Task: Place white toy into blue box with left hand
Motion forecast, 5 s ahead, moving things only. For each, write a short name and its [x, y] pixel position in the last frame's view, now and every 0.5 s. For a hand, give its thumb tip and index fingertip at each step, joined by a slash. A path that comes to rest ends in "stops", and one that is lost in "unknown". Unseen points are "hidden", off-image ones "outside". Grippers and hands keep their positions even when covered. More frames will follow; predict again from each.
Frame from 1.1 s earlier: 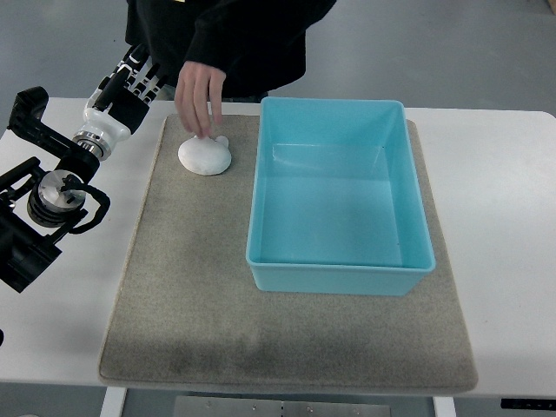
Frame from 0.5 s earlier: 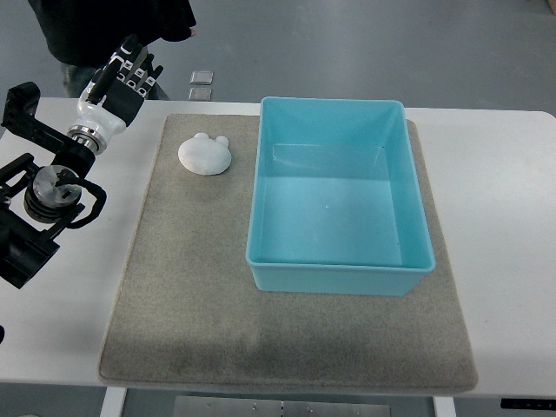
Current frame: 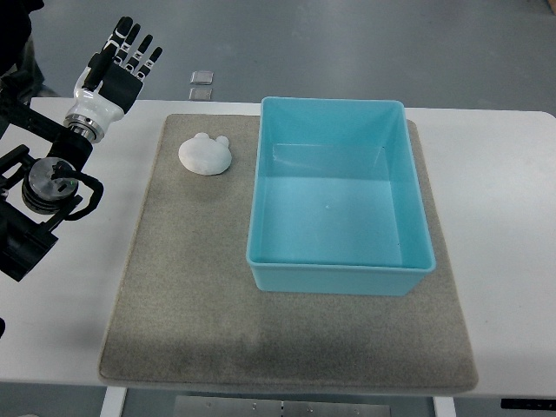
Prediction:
left robot hand: [129, 19]/[122, 18] [122, 28]/[112, 22] [141, 27]/[129, 18] [172, 61]/[153, 27] [184, 86]/[167, 31] [188, 121]/[186, 57] [193, 161]/[214, 94] [202, 172]/[230, 107] [199, 179]/[227, 126] [199, 178]/[223, 134] [198, 176]/[219, 143]

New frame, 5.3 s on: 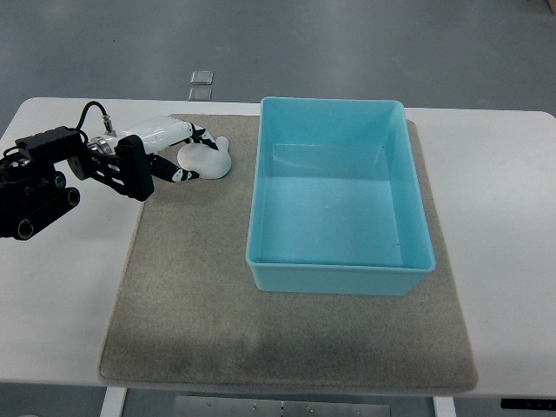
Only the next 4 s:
white plush toy: [205, 159] [205, 109] [273, 110] [319, 154] [324, 190] [326, 204] stops
left robot hand: [198, 175]/[217, 149] [203, 118]/[213, 93] [269, 118]/[282, 90] [311, 136]/[324, 87] [312, 126]/[318, 45] [259, 53]/[239, 11] [183, 16]/[155, 8] [145, 25]/[125, 20] [135, 36]/[119, 33]

